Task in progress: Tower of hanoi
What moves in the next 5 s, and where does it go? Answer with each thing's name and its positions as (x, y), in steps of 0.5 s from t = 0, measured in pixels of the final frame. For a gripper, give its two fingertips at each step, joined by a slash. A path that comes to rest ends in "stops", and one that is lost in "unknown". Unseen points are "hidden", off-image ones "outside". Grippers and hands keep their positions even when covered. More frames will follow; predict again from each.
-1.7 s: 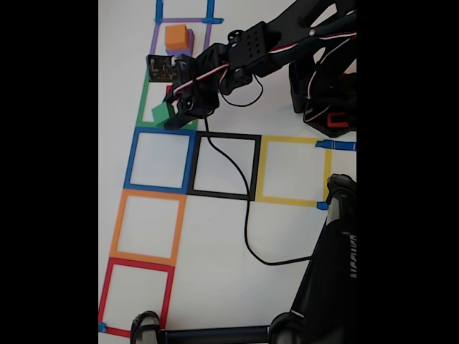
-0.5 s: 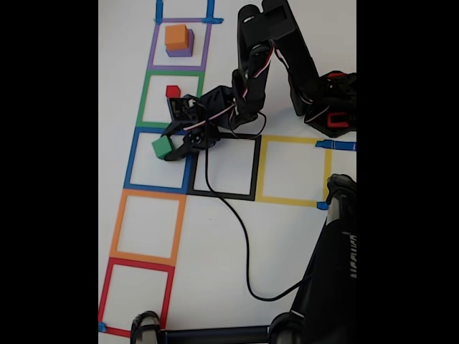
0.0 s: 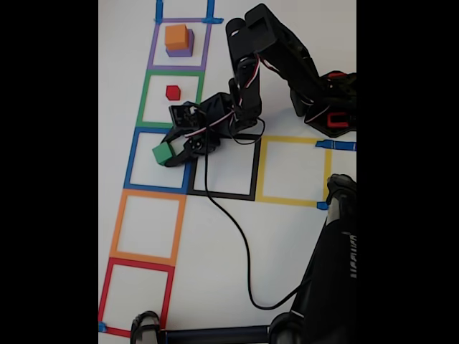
black robot gripper: (161, 143)/(166, 165) (151, 134)/(155, 154) (141, 126)/(145, 144) (141, 110)/(145, 125) (181, 61)/(182, 71) (208, 20)/(205, 35) (193, 46)/(188, 79) (176, 69)/(171, 102) (176, 69)/(171, 102) (174, 72)/(169, 104) (171, 77)/(167, 108)

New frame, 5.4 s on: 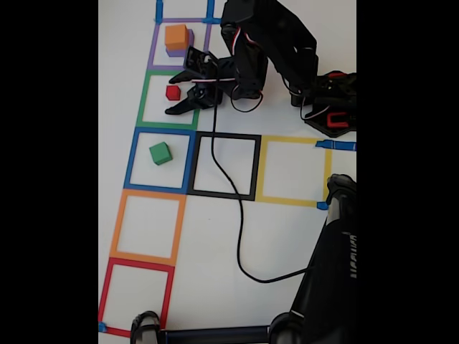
red cube: (173, 92) (173, 92) (173, 92) (174, 94) (158, 80) (167, 68) (170, 92) (167, 110) (161, 125) (154, 140) (151, 147)
black robot gripper: (169, 82)/(165, 112) (170, 83)/(167, 106) (171, 85)/(169, 101) (172, 87)/(169, 103) (159, 71)/(156, 90) (168, 59)/(169, 81) (169, 82)/(172, 104) (166, 100)/(169, 122) (158, 116)/(162, 135) (151, 131)/(154, 149) (148, 139)/(151, 156)

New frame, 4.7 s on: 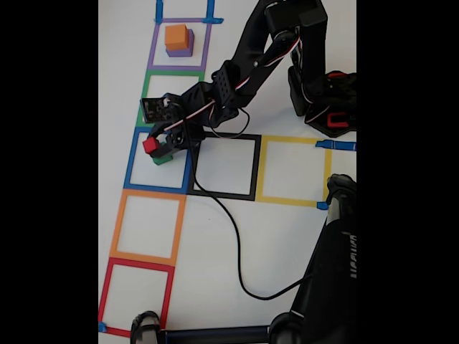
black robot gripper: (148, 138)/(151, 155) (148, 139)/(151, 157) (151, 140)/(154, 158) (150, 141)/(155, 162) (155, 114)/(158, 133) (161, 81)/(163, 95) (166, 54)/(166, 64) outside (189, 2)/(174, 33) (185, 11)/(168, 49) (187, 6)/(167, 46)

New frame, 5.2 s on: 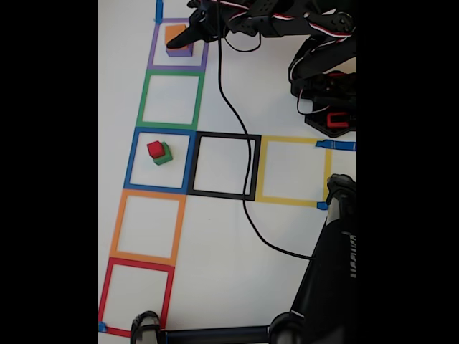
orange cube: (176, 37) (176, 37) (176, 37) (176, 37) (176, 37) (176, 37) (176, 37) (177, 34) (178, 33) (174, 37) (162, 26)
black robot gripper: (187, 5)/(166, 47) (189, 4)/(166, 51) (185, 8)/(164, 54) (183, 11)/(164, 57) (181, 15)/(163, 56) (180, 19)/(163, 54) (179, 19)/(164, 48) (181, 21)/(166, 47) (181, 21)/(167, 44) (177, 25)/(164, 49) (168, 13)/(155, 41)

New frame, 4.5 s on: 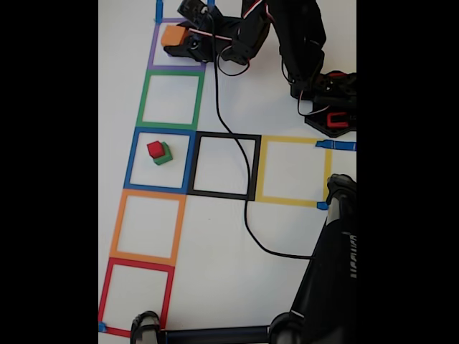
orange cube: (174, 37) (162, 26) (151, 14) (173, 39) (168, 78) (171, 87) (172, 92) stops
black robot gripper: (177, 25)/(164, 49) (168, 13)/(155, 41) (158, 0)/(147, 33) (174, 24)/(169, 59) (167, 64)/(164, 95) (169, 74)/(165, 102) (170, 78)/(165, 106) (169, 80)/(165, 106) (167, 80)/(163, 109) (159, 70)/(154, 95) (164, 65)/(163, 89)

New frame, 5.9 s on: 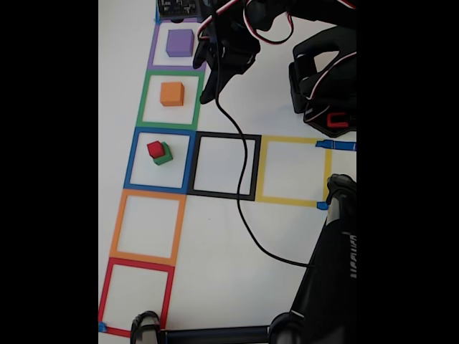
black robot gripper: (194, 67)/(201, 102) (172, 89)/(184, 136) (168, 101)/(184, 150) (158, 111)/(174, 159) (147, 123)/(162, 169) (145, 131)/(158, 173) (144, 136)/(156, 173) (143, 140)/(153, 173) (145, 140)/(153, 169) (147, 140)/(152, 163) (150, 140)/(153, 156)

